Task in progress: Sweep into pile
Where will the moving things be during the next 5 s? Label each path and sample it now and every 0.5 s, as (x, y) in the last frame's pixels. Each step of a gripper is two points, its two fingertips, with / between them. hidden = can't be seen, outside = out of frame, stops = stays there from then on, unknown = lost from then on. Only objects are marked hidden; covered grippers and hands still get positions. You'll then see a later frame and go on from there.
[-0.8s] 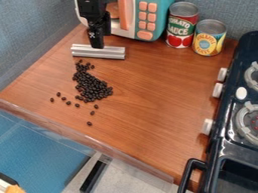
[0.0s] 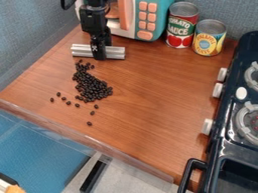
silver metal bar: (98, 52) (98, 52) (98, 52) (87, 56) (82, 61) (80, 64) (82, 70) (85, 77) (87, 82) (88, 81) (89, 69)
pile of black beans: (90, 85) (90, 85) (90, 85) (90, 86) (90, 86) (90, 87) (90, 89) (90, 94) (90, 98) stops
black robot gripper: (100, 60)/(108, 46) (102, 59)/(106, 50) (102, 59)/(105, 51) (92, 64)/(95, 55) (87, 69)/(90, 60) (87, 72)/(90, 63) (89, 77)/(91, 68) (92, 83)/(94, 74) (95, 88)/(96, 78) (96, 88)/(97, 78) (95, 76)/(97, 66)

